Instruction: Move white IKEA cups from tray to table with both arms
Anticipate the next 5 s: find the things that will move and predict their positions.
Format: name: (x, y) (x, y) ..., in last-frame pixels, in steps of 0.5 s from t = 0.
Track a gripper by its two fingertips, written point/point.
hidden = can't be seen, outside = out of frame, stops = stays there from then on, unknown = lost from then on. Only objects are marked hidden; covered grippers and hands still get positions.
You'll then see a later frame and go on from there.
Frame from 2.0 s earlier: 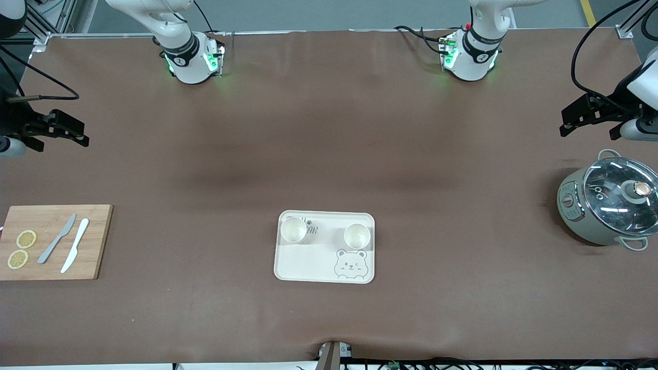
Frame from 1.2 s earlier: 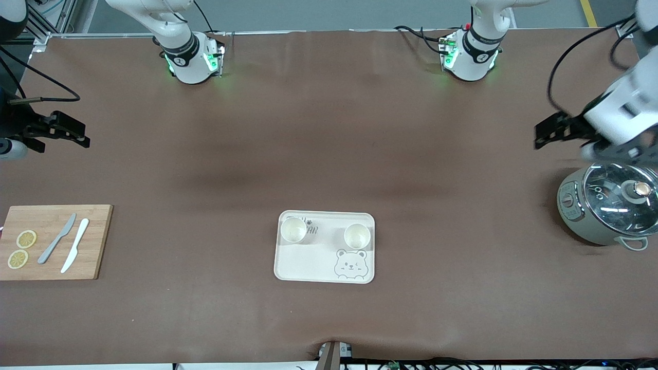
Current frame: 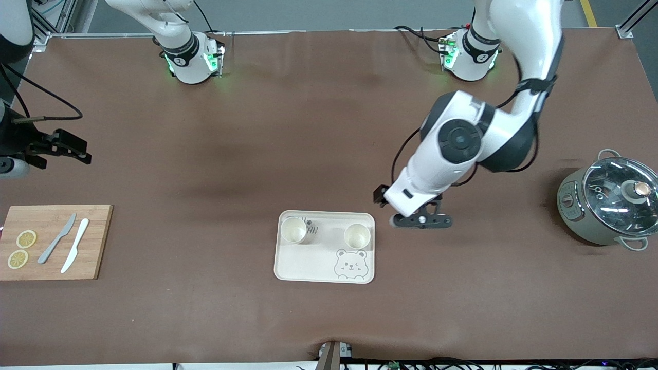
white cup: (357, 236) (357, 236) (357, 236) (357, 236) (366, 238) (375, 239) (419, 240) (481, 234) (505, 220) (498, 206) (491, 206)
robot's left gripper: (381, 204)/(415, 205) (362, 217)/(392, 218) (354, 227)/(381, 230) (359, 235)/(376, 237) (367, 237)/(368, 238) (377, 243)/(378, 243) (430, 241)/(431, 241) (500, 236)/(501, 236) (519, 219)/(520, 219) (508, 206)/(509, 206) (501, 206)/(502, 206)
robot's right gripper: (48, 165)/(89, 161) (53, 173)/(93, 169) (65, 197)/(102, 195) (85, 216)/(118, 217) (133, 214)/(162, 221) (192, 217)/(216, 231) (230, 218)/(252, 234) (262, 217)/(282, 230) (275, 220)/(290, 231) (285, 222)/(292, 227) (289, 225)/(290, 226)

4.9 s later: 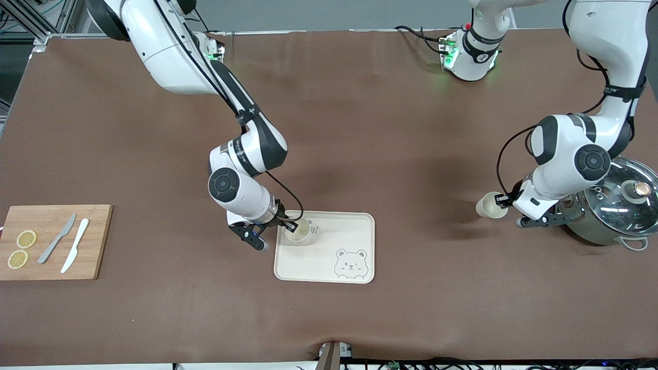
white cup: (299, 231) (272, 231) (228, 221) (177, 205) (154, 194) (149, 188) stops
white cup: (491, 206) (489, 210) (484, 215) stops
robot's left gripper: (502, 206)/(503, 206) (498, 208)/(499, 207) (496, 217)/(497, 216) (486, 219)/(493, 219) (488, 227)/(515, 225) (503, 230)/(532, 227) (522, 224)/(555, 220) (557, 224)/(596, 219) (569, 194)/(612, 189) (566, 149)/(610, 146) (551, 130)/(596, 129)
robot's right gripper: (290, 224)/(291, 225) (271, 227)/(271, 228) (215, 220)/(216, 220) (160, 202)/(160, 202) (140, 191)/(140, 191) (133, 188)/(133, 187) (133, 186)/(138, 186) (114, 192)/(139, 188) (73, 206)/(106, 198) (46, 192)/(85, 182) (32, 139)/(74, 129)

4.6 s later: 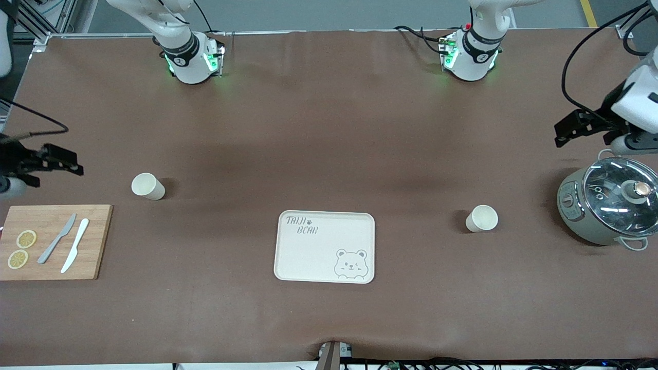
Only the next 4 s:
robot's left gripper: (560, 145)/(604, 143) (551, 129)/(597, 129) (551, 137)/(595, 136) (549, 136)/(594, 135) (546, 129)/(590, 129) (546, 128)/(590, 129) (546, 125)/(591, 127) (548, 125)/(594, 126) (550, 129)/(596, 130)
robot's right gripper: (42, 184)/(82, 173) (37, 134)/(78, 126) (47, 119)/(87, 113) (61, 120)/(102, 112) (51, 120)/(96, 114) (49, 120)/(94, 114) stops

